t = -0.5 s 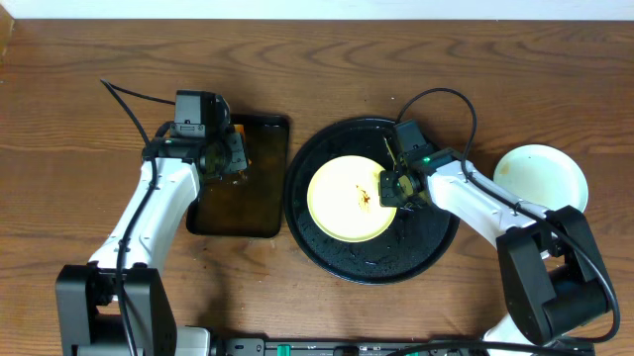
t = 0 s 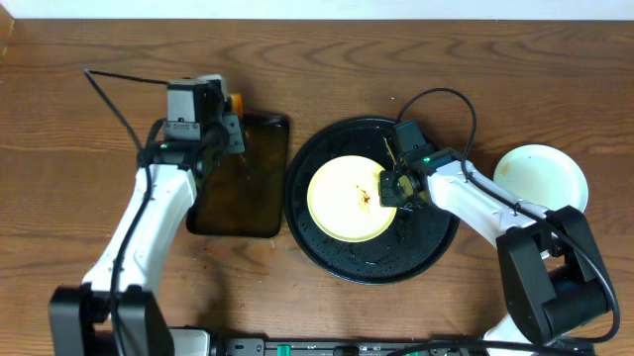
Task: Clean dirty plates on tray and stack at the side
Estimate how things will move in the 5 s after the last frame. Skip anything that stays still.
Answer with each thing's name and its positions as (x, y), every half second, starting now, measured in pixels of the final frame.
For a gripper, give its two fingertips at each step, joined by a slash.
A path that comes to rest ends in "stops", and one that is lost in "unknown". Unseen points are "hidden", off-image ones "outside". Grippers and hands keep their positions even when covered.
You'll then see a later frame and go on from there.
green and orange sponge: (231, 121) (247, 139) (264, 158) (326, 163) (363, 184) (356, 182) (320, 161) (258, 144) (240, 148) (240, 152) (246, 168)
yellow plate: (352, 198) (352, 198) (352, 198) (352, 198) (352, 198) (352, 198) (353, 192) (373, 169) (409, 135) (441, 124) (510, 153)
robot's left gripper: (231, 127)/(233, 126) (233, 155)/(235, 154) (257, 177)/(258, 176) (334, 171)/(336, 171) (372, 196)/(374, 195) (364, 201)/(366, 200) (323, 169)/(325, 169) (255, 152)/(257, 151) (233, 151)/(235, 150) (235, 157)/(237, 156) (246, 177)/(249, 177)
robot's right gripper: (395, 194)/(395, 194) (396, 193)/(396, 193) (396, 193)/(396, 193) (396, 193)/(396, 193) (396, 193)/(396, 193) (396, 193)/(396, 193) (396, 190)/(396, 190) (411, 153)/(411, 153) (450, 112)/(450, 112) (463, 108)/(463, 108) (571, 149)/(571, 149)

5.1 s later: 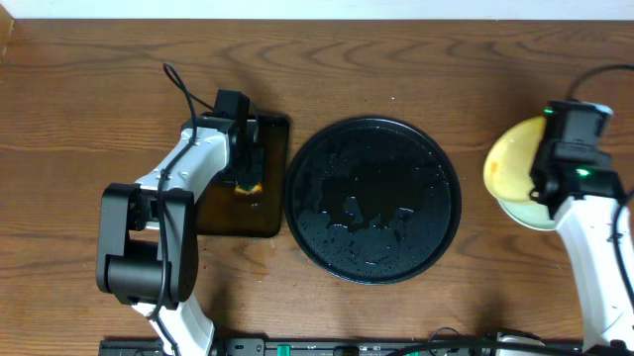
yellow plate: (525, 160) (533, 174) (541, 187) stops
robot's left gripper: (243, 180)/(253, 179) (224, 163)/(259, 161) (195, 194)/(233, 182) (170, 221)/(212, 210) (157, 238)/(202, 228) (161, 256)/(205, 245) (162, 259)/(206, 249) (162, 259)/(206, 249) (162, 259)/(206, 249) (161, 249)/(203, 238) (169, 203)/(207, 195)
robot's right gripper: (583, 162)/(583, 162) (566, 151)/(586, 161) (463, 178)/(509, 188) (478, 184)/(535, 187) (477, 223)/(533, 226) (479, 214)/(538, 213) (462, 203)/(519, 197) stops

